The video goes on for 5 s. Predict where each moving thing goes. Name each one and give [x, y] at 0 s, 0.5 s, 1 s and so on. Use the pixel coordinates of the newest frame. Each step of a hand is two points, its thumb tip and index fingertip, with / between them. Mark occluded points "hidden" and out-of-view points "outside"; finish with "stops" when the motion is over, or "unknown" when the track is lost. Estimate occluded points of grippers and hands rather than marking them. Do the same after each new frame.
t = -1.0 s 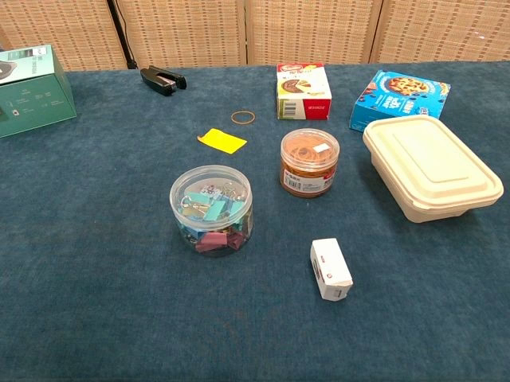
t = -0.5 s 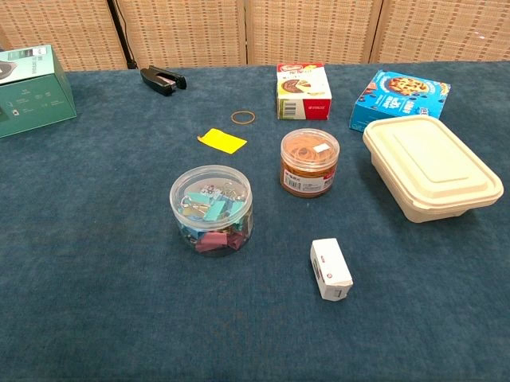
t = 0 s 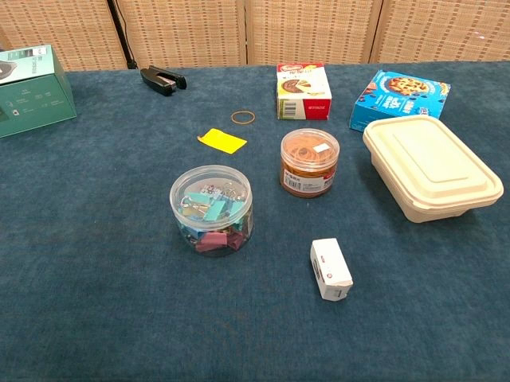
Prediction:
left robot hand: outside outside [98, 121]/[139, 44] [153, 127]/[186, 73] [179, 139]/[198, 111] [194, 142]/[207, 121] [202, 142]/[214, 123] [207, 142]/[218, 126] [209, 141]/[218, 127] [208, 140]/[213, 131] [206, 139]/[206, 134]

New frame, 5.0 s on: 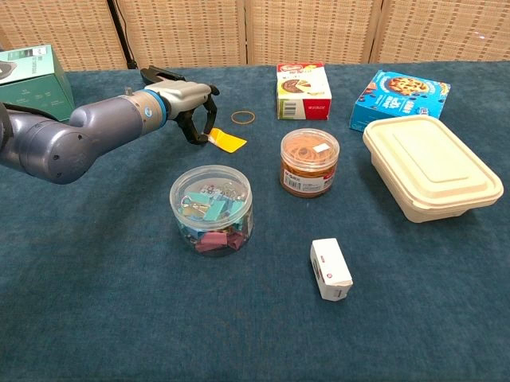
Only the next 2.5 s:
yellow tape strip: [226, 141] [227, 140] [229, 139] [233, 136] [237, 132] [197, 96]
left robot hand: [206, 139]/[206, 134] [210, 134]/[211, 129] [215, 130]/[217, 126] [218, 131]/[221, 126] [222, 113]/[226, 107] [175, 78]/[180, 70]

